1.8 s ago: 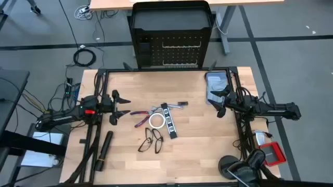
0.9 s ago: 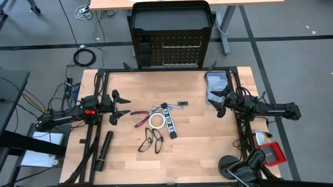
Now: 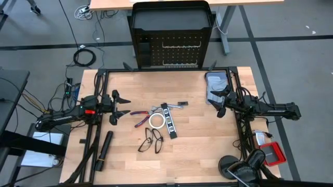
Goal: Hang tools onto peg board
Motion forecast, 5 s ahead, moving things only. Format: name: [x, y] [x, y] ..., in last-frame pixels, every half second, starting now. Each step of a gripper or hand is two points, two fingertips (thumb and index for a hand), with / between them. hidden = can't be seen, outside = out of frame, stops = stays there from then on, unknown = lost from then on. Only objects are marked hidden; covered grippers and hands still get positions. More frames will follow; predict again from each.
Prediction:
red and blue pliers: [144, 115] [144, 115] [144, 115] [144, 115] [144, 115] [144, 115] [144, 115] [144, 115] [147, 110] [151, 101] [155, 88]
robot's left gripper: [131, 102]/[130, 111] [131, 102]/[130, 111] [128, 98]/[127, 107] [127, 93]/[127, 101] [128, 91]/[131, 98] [137, 100]/[138, 107] [135, 106]/[137, 111] [135, 109]/[137, 115] [136, 110]/[137, 111] [142, 99]/[142, 100] [147, 86]/[148, 87]
robot's right gripper: [208, 100]/[210, 92] [208, 99]/[210, 92] [207, 102]/[208, 96] [202, 103]/[203, 97] [186, 110]/[187, 101] [175, 117]/[175, 109] [174, 117]/[174, 108] [174, 115]/[173, 106] [172, 112]/[171, 103] [169, 106]/[170, 97] [163, 99]/[166, 91]

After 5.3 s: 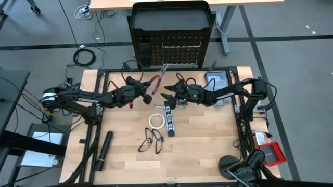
red and blue pliers: [157, 79] [160, 76] [162, 71] [170, 65] [169, 54] [168, 37] [171, 19] [169, 15] stops
robot's left gripper: [149, 83]/[150, 84] [153, 80]/[154, 81] [156, 76]/[157, 77] [160, 68]/[161, 69] [157, 58]/[158, 59] [158, 42]/[159, 43] [161, 22]/[162, 23] [159, 12]/[160, 13] [156, 19]/[158, 20] stops
robot's right gripper: [161, 94]/[164, 88] [157, 90]/[160, 83] [158, 86]/[161, 79] [164, 85]/[167, 77] [170, 87]/[173, 78] [170, 88]/[173, 79] [170, 90]/[173, 82] [171, 92]/[174, 84] [172, 92]/[174, 84] [172, 86]/[175, 77] [178, 48]/[185, 38]

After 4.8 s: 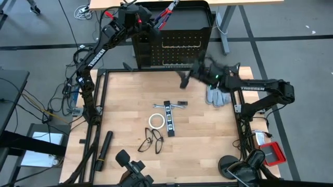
red and blue pliers: [167, 13] [169, 12] [169, 9] [175, 10] [181, 11] [187, 13] [189, 16] [189, 16] [192, 13] [190, 14] [185, 19]
hand on the left: outside [133, 179]/[126, 169] [134, 179]/[126, 168] [139, 177]/[130, 167] [144, 175]/[134, 166] [151, 174]/[143, 165] [155, 176]/[145, 169] [163, 171]/[148, 170] [160, 168]/[145, 171] [158, 166]/[144, 172] outside
hand on the right: outside outside [221, 183]/[234, 180] [219, 183]/[232, 180] [217, 183]/[229, 179] [214, 185]/[226, 181] [210, 183]/[221, 173] [210, 183]/[220, 173] [210, 182]/[221, 173] [214, 181]/[221, 172] [219, 181]/[220, 170]
robot's left gripper: [155, 20]/[156, 21] [153, 18]/[155, 20] [153, 11]/[155, 12] [157, 6]/[158, 8] [162, 2]/[163, 4] [170, 6]/[171, 8] [173, 10]/[174, 12] [173, 12]/[174, 15] [174, 14]/[175, 17] [171, 10]/[176, 19] [160, 16]/[165, 26]
robot's right gripper: [173, 65]/[179, 56] [190, 26]/[200, 17] [196, 17]/[204, 9] [193, 19]/[200, 11] [195, 20]/[200, 11] [196, 19]/[201, 8] [194, 16]/[197, 10] [197, 12]/[198, 10] [199, 9]/[200, 7] [198, 11]/[199, 9] [191, 21]/[193, 18]

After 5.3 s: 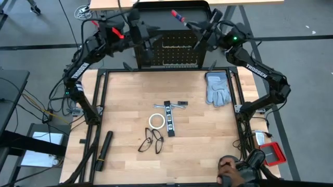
red and blue pliers: [183, 22] [178, 22] [175, 23] [173, 24] stops
hand on the left: outside outside outside outside outside [144, 180]/[132, 181] [146, 173]/[133, 177] [147, 170]/[133, 174] [147, 172]/[135, 175] [151, 175]/[139, 176] [152, 174]/[140, 176]
hand on the right: [219, 180]/[220, 169] [203, 178]/[210, 170] [197, 171]/[205, 166] [195, 166]/[201, 163] [194, 164]/[200, 160] [193, 163]/[198, 157] [192, 163]/[198, 158] stops
robot's left gripper: [159, 28]/[161, 35] [154, 33]/[155, 36] [142, 36]/[143, 37] [145, 38]/[146, 40] [157, 31]/[160, 38] [162, 29]/[164, 35] [161, 28]/[162, 32] [161, 26]/[162, 29] [164, 29]/[164, 33] [165, 28]/[165, 34] [167, 30]/[167, 31]
robot's right gripper: [187, 25]/[189, 22] [180, 25]/[181, 23] [174, 31]/[175, 29] [172, 28]/[173, 26] stops

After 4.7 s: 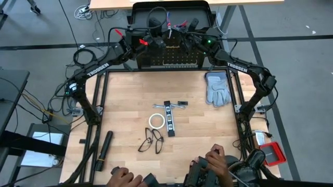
red and blue pliers: [172, 25] [170, 24] [168, 23] [166, 22] [169, 23] [172, 24] stops
hand on the left: [154, 176]/[141, 177] [151, 173]/[140, 176] [148, 170]/[139, 176] [146, 166]/[138, 176] [149, 165]/[140, 175] [153, 164]/[143, 174] [149, 178]/[137, 184] outside [140, 177]/[126, 183] [143, 175]/[130, 182] [145, 173]/[133, 181]
hand on the right: [191, 164]/[197, 158] [192, 167]/[200, 160] [193, 170]/[204, 161] [194, 173]/[208, 162] [200, 178]/[217, 166] [207, 183]/[227, 169] [207, 183]/[226, 169] [196, 184]/[214, 172] [193, 183]/[207, 173] [194, 182]/[203, 171] [193, 180]/[200, 168]
robot's left gripper: [167, 29]/[166, 34] [167, 30]/[167, 31] [165, 28]/[165, 29] [162, 25]/[162, 26] [167, 26]/[167, 28] [167, 27]/[168, 32] [166, 28]/[167, 33] [160, 32]/[162, 37] [159, 33]/[159, 33] [163, 34]/[163, 34] [163, 31]/[163, 32]
robot's right gripper: [171, 30]/[172, 28] [171, 30]/[172, 27] [170, 32]/[172, 26] [173, 31]/[177, 23] [182, 24]/[188, 16] [184, 24]/[189, 17] [184, 27]/[189, 19] [174, 36]/[178, 29] [175, 34]/[176, 31] stops

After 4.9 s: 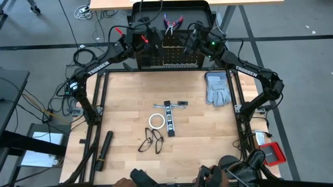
hand on the left: [145, 172]/[133, 181] [147, 173]/[135, 181] [152, 173]/[140, 180] [157, 172]/[144, 178] [156, 168]/[142, 175] [153, 168]/[138, 175] outside outside outside outside outside
hand on the right: [194, 181]/[201, 169] [190, 177]/[197, 165] [188, 177]/[194, 165] [186, 176]/[193, 164] [190, 170]/[198, 159] [199, 173]/[209, 165] outside outside outside outside outside
robot's left gripper: [162, 31]/[162, 31] [163, 32]/[163, 32] [164, 31]/[164, 31] [168, 33]/[168, 33] [170, 29]/[170, 29] [167, 27]/[167, 27] [167, 49]/[167, 49] [161, 72]/[161, 72] [156, 88]/[157, 91] [156, 104]/[157, 108] [153, 112]/[155, 117]
robot's right gripper: [175, 34]/[175, 33] [172, 34]/[172, 33] [173, 32]/[173, 31] [171, 32]/[171, 31] [174, 28]/[175, 27] [178, 25]/[178, 24] [180, 44]/[180, 44] [177, 72]/[177, 71] [176, 93]/[176, 90] [177, 98]/[178, 96] [178, 99]/[178, 97]

